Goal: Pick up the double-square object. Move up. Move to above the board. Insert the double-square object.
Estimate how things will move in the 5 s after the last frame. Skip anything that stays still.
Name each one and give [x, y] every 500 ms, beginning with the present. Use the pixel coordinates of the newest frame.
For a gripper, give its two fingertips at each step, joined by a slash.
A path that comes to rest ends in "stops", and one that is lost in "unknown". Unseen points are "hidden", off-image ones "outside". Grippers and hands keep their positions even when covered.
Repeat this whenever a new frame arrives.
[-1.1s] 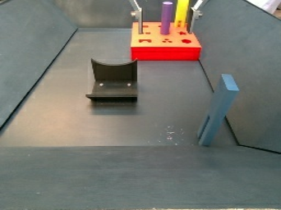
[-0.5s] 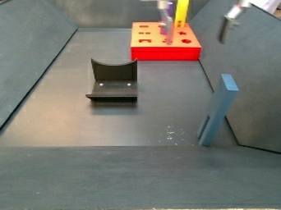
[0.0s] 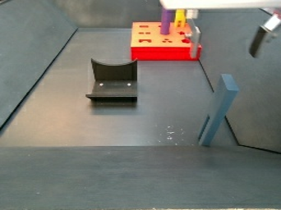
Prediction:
blue double-square peg: [217, 110] [217, 110] [219, 110] [224, 110] [223, 108] [218, 105] [224, 88] [234, 64] [234, 37] [220, 12] [189, 5]
gripper: [197, 55]/[249, 55] [196, 72]/[250, 71] [201, 96]/[254, 95] [215, 97]/[239, 97] [214, 95]/[238, 94] [208, 92]/[231, 92] [217, 70]/[242, 70] [221, 45]/[250, 43] [232, 3]/outside outside outside

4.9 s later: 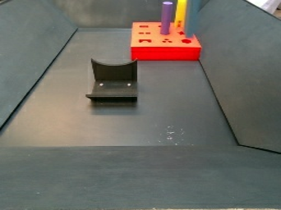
blue double-square peg: [193, 5] [175, 2] [163, 0] hidden hidden hidden hidden [147, 2] [144, 6] [143, 9] [145, 13]

